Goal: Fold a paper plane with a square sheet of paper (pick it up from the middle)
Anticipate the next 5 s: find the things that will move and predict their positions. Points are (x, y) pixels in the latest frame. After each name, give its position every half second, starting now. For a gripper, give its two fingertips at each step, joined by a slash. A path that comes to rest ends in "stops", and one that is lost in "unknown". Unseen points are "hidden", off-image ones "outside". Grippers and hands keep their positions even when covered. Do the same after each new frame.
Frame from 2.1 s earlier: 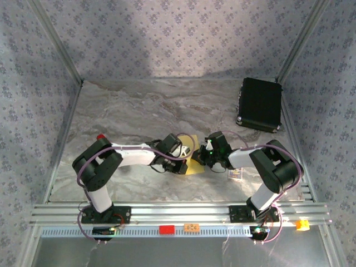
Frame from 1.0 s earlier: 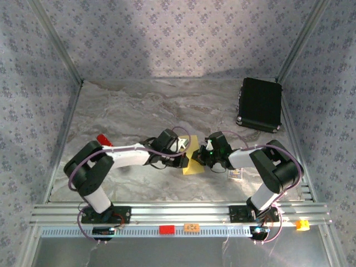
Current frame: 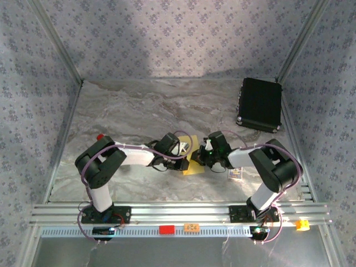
robot's right gripper: (191, 158)/(191, 159) (199, 150)/(200, 151) (194, 149)/(195, 150) (194, 156)/(194, 156) (194, 156)/(194, 156) (194, 156)/(194, 156) (194, 156)/(194, 156) (194, 156)/(194, 156) (194, 156)/(194, 156) (190, 157)/(191, 158) (202, 151)/(202, 152)

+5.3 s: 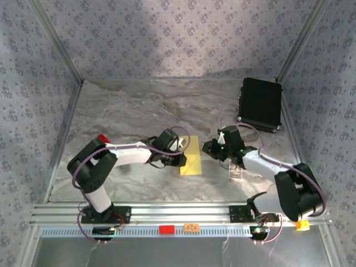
robot's right gripper: (202, 149)/(204, 150) (200, 163)/(203, 165) (198, 167)/(202, 169) (196, 168)/(201, 170) (192, 163)/(198, 167) (191, 162)/(197, 165) (191, 162)/(197, 165) (190, 162)/(197, 166) (189, 153)/(196, 158) (190, 149)/(195, 153) (192, 151)/(194, 153)

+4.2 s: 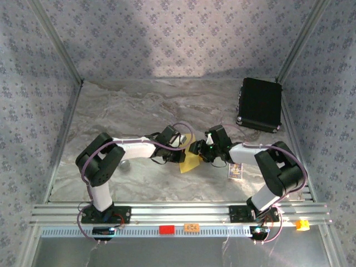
yellow sheet of paper: (187, 153) (188, 153) (188, 153) (193, 151) (201, 148) (206, 146) (210, 144) hidden (204, 145) (192, 153) (189, 156)
robot's left gripper: (184, 160)/(184, 160) (184, 160)/(184, 160) (183, 161)/(184, 161) (179, 152)/(184, 153) (173, 151)/(179, 151) (171, 151)/(177, 151) (167, 148)/(173, 148) (147, 145)/(161, 142) (133, 146)/(150, 140) (127, 148)/(143, 140) (138, 151)/(151, 146)
robot's right gripper: (189, 150)/(195, 155) (191, 150)/(195, 153) (193, 152)/(194, 153) (198, 148)/(198, 148) (206, 149)/(206, 149) (214, 147)/(214, 147) (215, 144)/(215, 145) (211, 141)/(211, 141) (208, 144)/(208, 144) (188, 154)/(190, 153) (187, 146)/(193, 147)

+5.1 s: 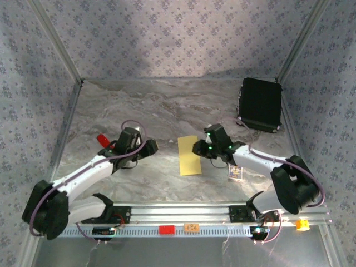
robot's left gripper: (146, 150)/(155, 147) (170, 153)/(176, 150) (173, 155)/(180, 152) (176, 159)/(181, 156) (178, 159)/(182, 157) (179, 158)/(183, 156) (180, 156)/(184, 154) (178, 157)/(182, 155) stops
robot's right gripper: (193, 149)/(197, 150) (197, 157)/(197, 157) (195, 159)/(196, 159) (195, 159)/(196, 159) (195, 159)/(195, 159) (195, 159)/(195, 159) (195, 159)/(195, 159) (195, 159)/(195, 159) (195, 158)/(196, 159) (193, 153)/(201, 154) (181, 175)/(188, 166)

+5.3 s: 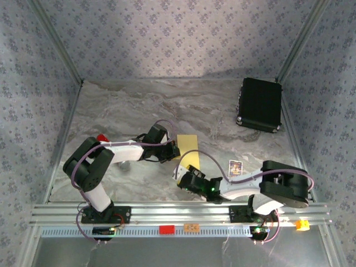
robot's left gripper: (180, 155)/(180, 155) (180, 155)/(180, 155) (180, 155)/(180, 155) (180, 155)/(180, 155) (179, 156)/(180, 156) (164, 150)/(171, 146) (159, 150)/(165, 146) (168, 147)/(172, 145) (177, 150)/(180, 149) (179, 153)/(181, 152) (179, 153)/(181, 152)
robot's right gripper: (181, 178)/(187, 169) (182, 172)/(187, 166) (182, 171)/(186, 166) (183, 170)/(186, 167) (184, 169)/(185, 168) (183, 166)/(183, 166) (182, 167)/(182, 166) (181, 171)/(181, 171) (181, 172)/(182, 172) (182, 173)/(182, 172) (186, 170)/(187, 170)

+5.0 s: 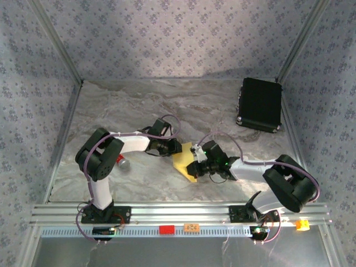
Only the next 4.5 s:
robot's left gripper: (179, 153)/(182, 152) (183, 151)/(187, 151) (186, 149)/(189, 148) stops
robot's right gripper: (186, 170)/(187, 170) (188, 168)/(189, 168) (189, 166)/(189, 166) (190, 164)/(190, 164) stops

